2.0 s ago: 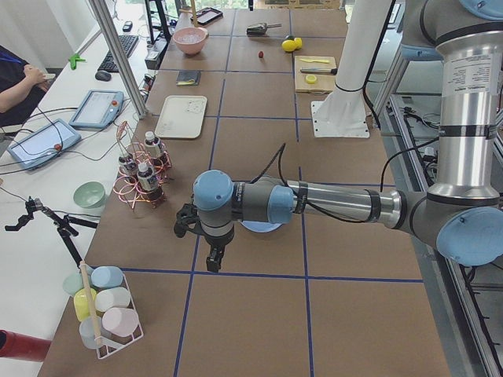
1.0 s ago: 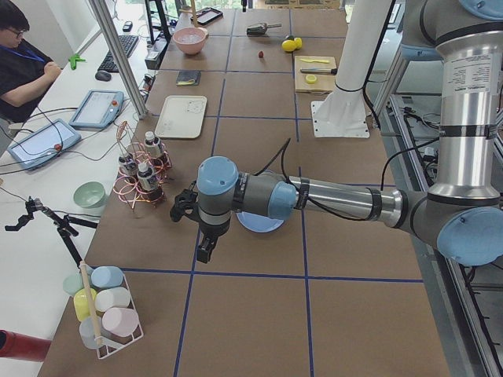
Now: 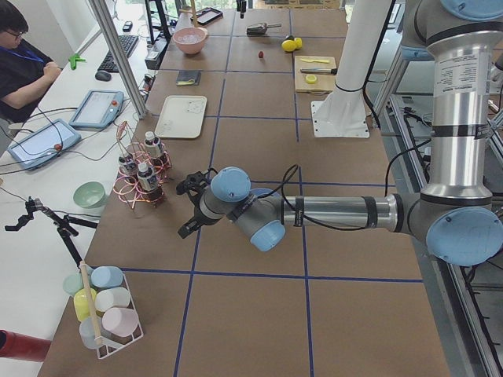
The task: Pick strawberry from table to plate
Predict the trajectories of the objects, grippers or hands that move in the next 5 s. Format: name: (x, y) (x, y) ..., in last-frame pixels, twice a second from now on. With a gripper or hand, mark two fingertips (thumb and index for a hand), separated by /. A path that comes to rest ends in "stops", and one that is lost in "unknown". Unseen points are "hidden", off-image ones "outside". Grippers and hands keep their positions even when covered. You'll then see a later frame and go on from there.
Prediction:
blue plate: (262, 210) (262, 210) (262, 210) (262, 210) (257, 194) (252, 176) (247, 157) (250, 143) (254, 129) (258, 115) (258, 114)
robot's left gripper: (186, 233)/(208, 217) (218, 239)/(232, 220) (241, 244)/(247, 229) (250, 238)/(254, 223) (253, 236)/(257, 223) (254, 223)/(254, 222) (241, 178)/(241, 177) (244, 134)/(244, 134) (253, 127)/(254, 126) stops

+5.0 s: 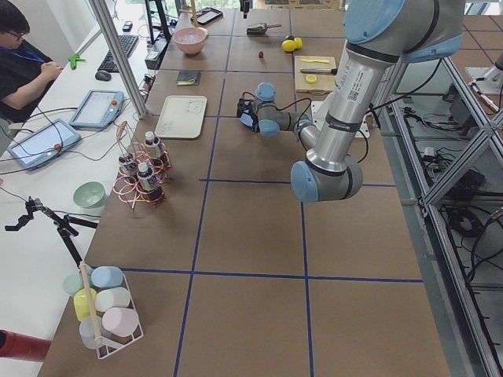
hand on the left: (57, 64)/(62, 68) (55, 67)/(61, 70) (55, 68)/(61, 71) (56, 68)/(60, 71) (55, 68)/(60, 71) (55, 68)/(60, 71) (54, 67)/(60, 70) (54, 63)/(61, 67) (54, 59)/(61, 63) (44, 55)/(51, 59) (30, 51)/(37, 54)
hand on the right: outside (52, 64)/(57, 67) (52, 64)/(57, 66) (51, 64)/(58, 66) (52, 65)/(59, 67) (53, 65)/(60, 68) (53, 63)/(60, 67) (51, 58)/(57, 61) (48, 52)/(54, 55) (37, 48)/(38, 48) (24, 44)/(18, 40)
robot's left gripper: (254, 130)/(254, 127) (242, 136)/(247, 121) (198, 156)/(212, 143) (170, 233)/(189, 214) (202, 282)/(215, 253) (207, 273)/(216, 244) (204, 265)/(214, 236) stops
robot's right gripper: (246, 21)/(244, 15) (245, 20)/(242, 14) (244, 17)/(240, 11) (246, 21)/(243, 15) (249, 28)/(246, 22) (254, 35)/(252, 29) (259, 46)/(257, 39) (261, 57)/(259, 49) (262, 59)/(260, 52) (262, 61)/(260, 54) (261, 60)/(260, 57)

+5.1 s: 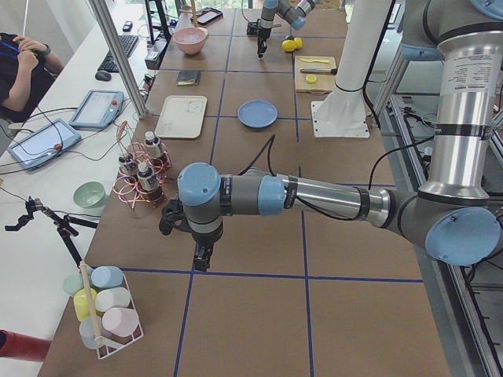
small red strawberry: (261, 55) hidden hidden hidden hidden hidden hidden hidden hidden (258, 114) (258, 114)
hand on the left: (28, 50)/(35, 53) outside outside outside outside outside (6, 102)/(2, 106) stops
hand on the right: (21, 43)/(14, 38) (23, 37)/(17, 31) (25, 30)/(20, 24) (27, 24)/(22, 17) (28, 23)/(24, 15) (28, 22)/(24, 15) (28, 22)/(25, 14) (28, 21)/(27, 13) stops
robot's left gripper: (206, 266)/(216, 237) (206, 266)/(216, 237) (205, 265)/(215, 236) (204, 264)/(214, 235) (204, 264)/(214, 235) (204, 264)/(214, 236) (204, 264)/(214, 236) (205, 265)/(215, 236) (206, 267)/(216, 238) (211, 270)/(219, 241) (213, 272)/(222, 243)
robot's right gripper: (260, 60)/(259, 57) (254, 63)/(253, 61) (250, 85)/(250, 81) (249, 109)/(249, 105) (253, 117)/(253, 113) (254, 118)/(255, 114) (255, 119)/(255, 113) (243, 106)/(244, 94) (222, 52)/(221, 43) (238, 19)/(235, 10) (253, 9)/(252, 2)

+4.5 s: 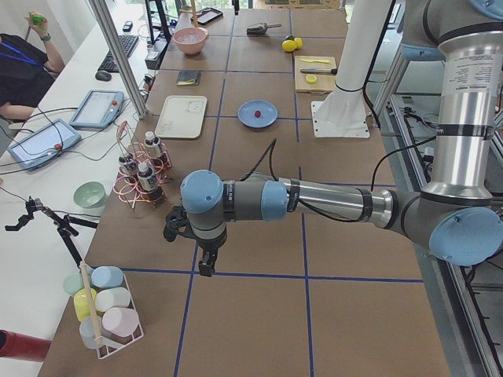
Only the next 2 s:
robot's left gripper: (211, 270)/(220, 241) (214, 273)/(222, 243) (221, 278)/(228, 248) stops
robot's right gripper: (239, 18)/(236, 9) (253, 9)/(252, 2) (256, 9)/(255, 2) stops

